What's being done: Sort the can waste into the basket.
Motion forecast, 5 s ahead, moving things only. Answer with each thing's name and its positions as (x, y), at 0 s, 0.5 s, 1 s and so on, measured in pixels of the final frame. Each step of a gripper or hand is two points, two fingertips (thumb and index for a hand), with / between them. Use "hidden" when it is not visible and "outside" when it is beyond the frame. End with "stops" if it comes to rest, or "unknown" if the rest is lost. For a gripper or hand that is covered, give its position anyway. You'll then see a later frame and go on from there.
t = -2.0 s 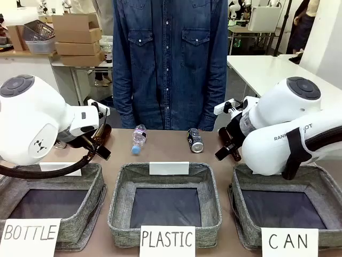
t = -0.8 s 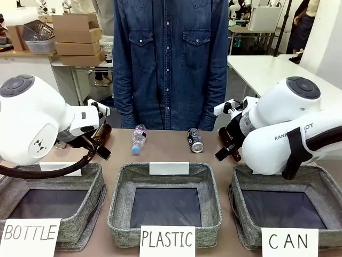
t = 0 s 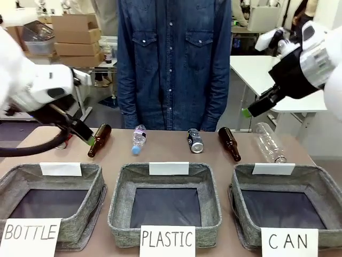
brown glass bottle: (229, 143) (229, 143) (229, 143) (229, 143) (229, 143) (222, 135) (188, 94) (164, 45) (160, 36) (156, 27) (98, 88)
hand on the left: outside outside outside outside outside outside outside outside outside (159, 32)/(170, 38) (113, 82)/(103, 106)
hand on the right: outside outside outside outside (206, 123)/(210, 128) (213, 134)/(228, 138) (183, 90)/(187, 105) (175, 46)/(163, 59) (180, 57)/(163, 69) (184, 67)/(163, 79) (201, 130)/(205, 132)
robot's left gripper: (91, 141)/(71, 130) (94, 135)/(85, 130) (3, 98)/(33, 114) (17, 96)/(41, 117) (4, 94)/(33, 115) stops
robot's right gripper: (262, 100)/(243, 114) (251, 107)/(237, 119) (278, 96)/(292, 87) (299, 98)/(308, 78) (300, 99)/(315, 77) (286, 103)/(293, 85) (323, 103)/(335, 83) (320, 106)/(327, 87) (317, 107)/(321, 88) (307, 108)/(309, 91) (301, 109)/(301, 92)

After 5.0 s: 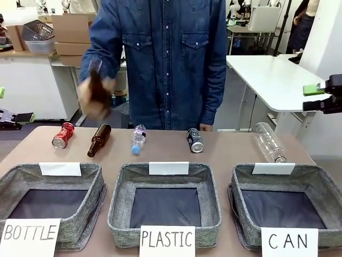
dark Pepsi can: (196, 140) (196, 140) (196, 140) (196, 140) (196, 140) (196, 140) (196, 140) (196, 141) (199, 140) (265, 158) (316, 170)
brown glass bottle: (98, 88) (63, 183) (55, 202) (54, 201) stops
small plastic bottle with blue cap: (139, 139) (139, 139) (139, 139) (139, 139) (139, 139) (139, 139) (139, 139) (139, 139) (152, 111) (157, 75) (162, 76)
hand on the left: (113, 82)/(103, 106) (76, 180)/(55, 195) outside outside outside outside (135, 127)/(131, 130) (150, 139)/(137, 141) (151, 96)/(146, 123) (150, 68)/(157, 83) (153, 69)/(164, 84)
robot's right gripper: (301, 109)/(301, 92) (244, 120)/(230, 110) (220, 135)/(200, 130) (215, 133)/(195, 131) (208, 138)/(189, 138) (202, 143)/(183, 143) (196, 146)/(189, 146) (196, 148)/(192, 148) (201, 147)/(193, 148) (270, 170)/(262, 172) (320, 180)/(313, 181)

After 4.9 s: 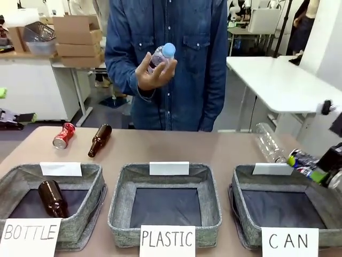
dark Pepsi can: (316, 169) (315, 172) (302, 202) (297, 203) (292, 204) (289, 205) stops
brown glass bottle: (99, 140) (99, 140) (99, 140) (99, 140) (99, 140) (99, 140) (99, 140) (99, 140) (99, 140) (99, 140) (116, 127)
small plastic bottle with blue cap: (161, 58) (164, 146) (166, 205) (163, 205) (159, 205) stops
hand on the left: (149, 54)/(165, 64) (168, 127)/(162, 164) (166, 179)/(176, 210) (160, 158)/(164, 177) (154, 136)/(152, 145) (150, 123)/(145, 125) outside outside (129, 113)/(126, 122) (116, 131)/(106, 136) (126, 122)/(109, 130)
hand on the right: outside (201, 132)/(205, 134) (202, 130)/(206, 132) (197, 131)/(201, 133) (192, 131)/(195, 134) (188, 131)/(192, 134) (188, 132)/(191, 135) (187, 132)/(191, 135) outside outside outside
robot's left gripper: (5, 94)/(34, 115) (5, 94)/(34, 115) (5, 94)/(34, 115) (5, 94)/(34, 115) (5, 94)/(34, 115) (5, 94)/(34, 115) (5, 94)/(34, 115) (5, 94)/(34, 115) (27, 107)/(39, 122) (40, 112)/(28, 116) outside
robot's right gripper: (318, 179)/(311, 181) (317, 183)/(310, 185) (320, 182)/(309, 185) (323, 179)/(308, 183) (289, 149)/(289, 140) (284, 106)/(312, 77) (284, 114)/(306, 87) stops

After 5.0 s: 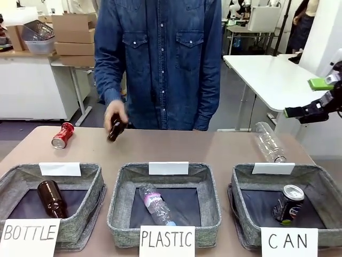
brown glass bottle: (116, 127) (150, 35) (145, 33) (107, 91) (69, 148) (31, 206) (34, 201) stops
hand on the left: (126, 122)/(109, 130) (141, 30)/(148, 36) (136, 29)/(143, 33) (102, 87)/(101, 95) (69, 144)/(60, 157) (35, 202)/(19, 220) (117, 106)/(119, 115) outside outside outside outside
hand on the right: outside outside outside outside outside (196, 130)/(201, 132) (194, 132)/(198, 135) (190, 131)/(194, 134) (187, 131)/(191, 134) (191, 126)/(194, 130) (224, 113)/(226, 123)
robot's left gripper: outside outside (15, 107)/(6, 115) outside outside outside outside (4, 103)/(2, 111) (60, 116)/(44, 113) (67, 129)/(48, 124) (70, 135)/(52, 131)

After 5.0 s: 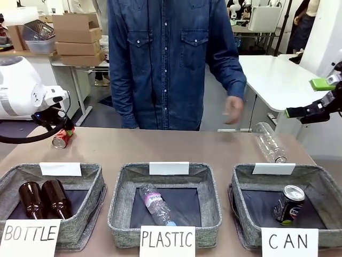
crushed red can: (64, 135) (64, 135) (61, 135) (57, 120) (30, 102) (7, 109) (26, 139) (16, 139) (103, 143) (199, 153) (272, 171)
small plastic bottle with blue cap: (157, 206) (157, 206) (157, 206) (157, 206) (157, 206) (153, 206) (138, 206) (134, 205) stops
large clear plastic bottle: (270, 143) (268, 143) (177, 88) (169, 57) (171, 111) (171, 193) (169, 207) (170, 204) stops
hand on the right: (224, 113)/(226, 123) (250, 140)/(277, 140) (184, 72)/(173, 104) (184, 53)/(168, 74) (177, 98)/(183, 117) (171, 173)/(184, 182) (175, 175)/(179, 186) (191, 115)/(196, 124) outside outside outside
robot's left gripper: (70, 135)/(52, 131) (68, 139)/(56, 136) (67, 140)/(59, 138) (63, 134)/(60, 133) (51, 105)/(50, 105) (16, 137)/(16, 137) (43, 153)/(44, 153) (34, 153)/(34, 153) (82, 158)/(82, 158) (226, 160)/(226, 159) (281, 185)/(281, 184)
robot's right gripper: (285, 115)/(308, 87) (285, 115)/(308, 87) (285, 115)/(308, 87) (285, 115)/(308, 87) (285, 114)/(308, 87) (285, 114)/(308, 87) (285, 114)/(308, 87) (285, 114)/(308, 87) (332, 117)/outside outside outside

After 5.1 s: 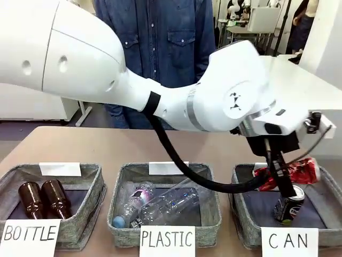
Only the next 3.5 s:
crushed red can: (286, 175) (280, 172) (275, 200) (275, 204) (276, 208) stops
dark Pepsi can: (289, 205) (289, 205) (289, 205) (289, 200) (288, 195) stops
robot's left gripper: (285, 189)/(285, 188) (280, 192)/(275, 176) (280, 192)/(275, 169) (279, 187)/(273, 165) (244, 171)/(238, 153) (135, 123)/(128, 123) (66, 90)/(64, 115) (44, 86)/(51, 117)
robot's right gripper: outside outside outside outside outside outside (285, 134)/(303, 110) (263, 123)/(274, 96)

